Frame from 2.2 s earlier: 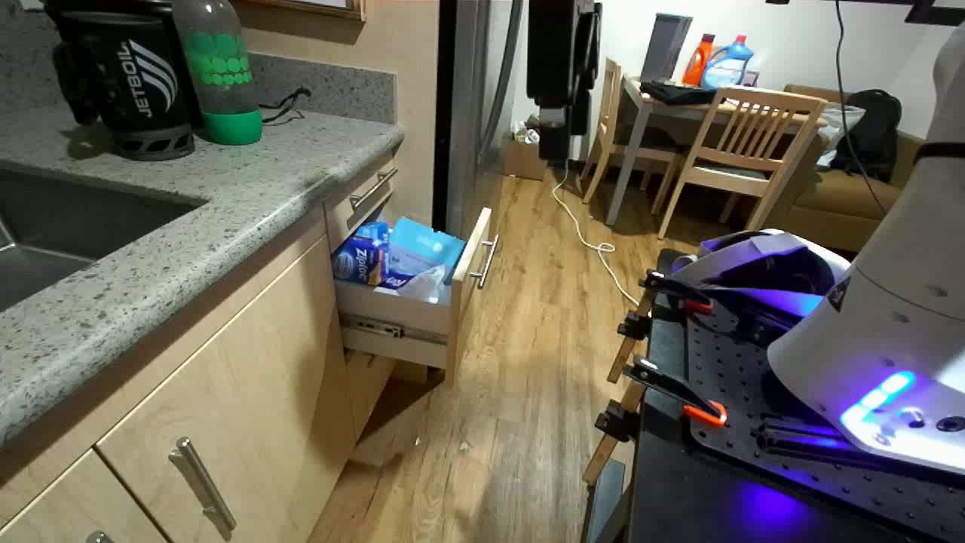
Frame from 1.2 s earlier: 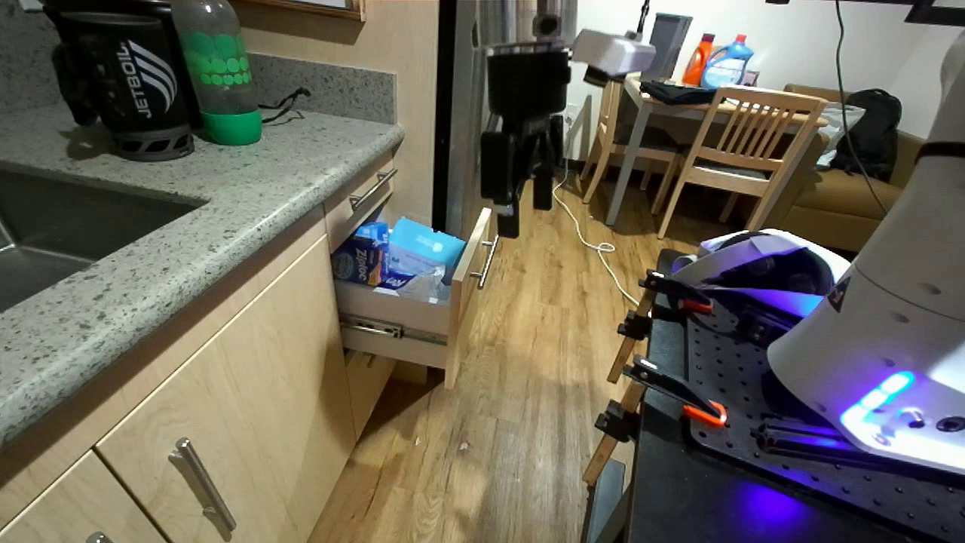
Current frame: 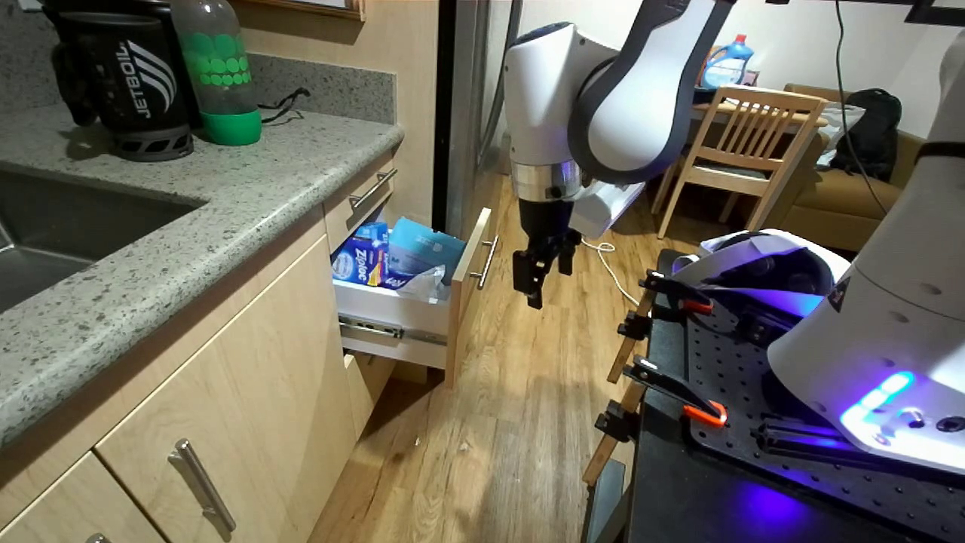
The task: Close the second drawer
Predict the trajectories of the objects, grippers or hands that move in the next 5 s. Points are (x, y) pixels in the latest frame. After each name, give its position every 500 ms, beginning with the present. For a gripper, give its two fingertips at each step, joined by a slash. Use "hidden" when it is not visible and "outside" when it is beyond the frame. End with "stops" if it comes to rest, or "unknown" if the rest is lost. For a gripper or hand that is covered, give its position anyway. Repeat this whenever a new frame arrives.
gripper: (563, 273)/(536, 304) (559, 273)/(532, 304) (542, 273)/(513, 302) (535, 284)/(510, 308) (522, 300)/(514, 307) (506, 300)/(504, 301) (487, 302)/(487, 303) (479, 296)/(478, 297) (470, 295)/(470, 295) (454, 289)/(454, 289) (437, 285)/(437, 285)

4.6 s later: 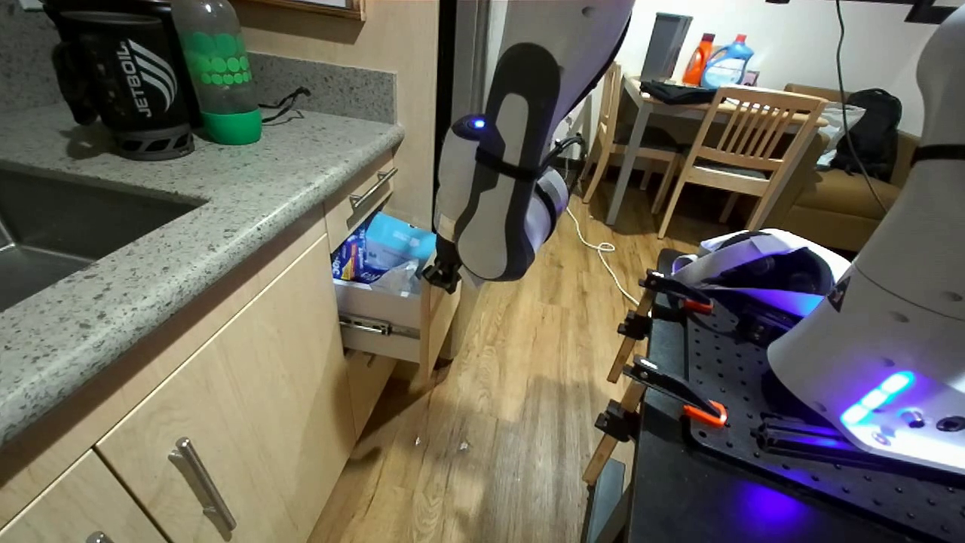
wooden drawer with metal handle: (397, 294) (391, 293) (386, 293) (386, 293) (384, 293) (380, 291) (375, 289) (372, 287) (369, 286) stops
gripper: (450, 288)/(450, 288) (435, 284)/(435, 284) (422, 265)/(421, 265) (422, 262)/(421, 262) (422, 267)/(421, 267) (406, 265)/(406, 265) (396, 261)/(396, 261) (391, 256)/(391, 256) (385, 250)/(385, 250) (381, 249)/(381, 249) (367, 246)/(367, 246)

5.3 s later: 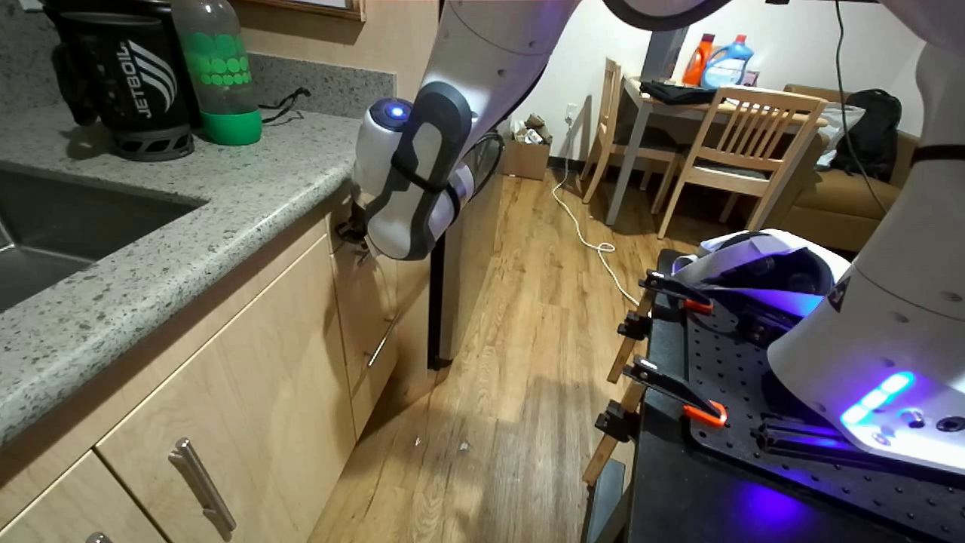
gripper: (365, 242)/(364, 243) (366, 235)/(366, 235) (368, 235)/(368, 235) (382, 237)/(381, 237) (396, 238)/(396, 238) (407, 225)/(407, 225) (403, 237)/(403, 237) (432, 254)/(432, 255) (440, 234)/(440, 234) (438, 233)/(438, 234) (460, 242)/(460, 242)

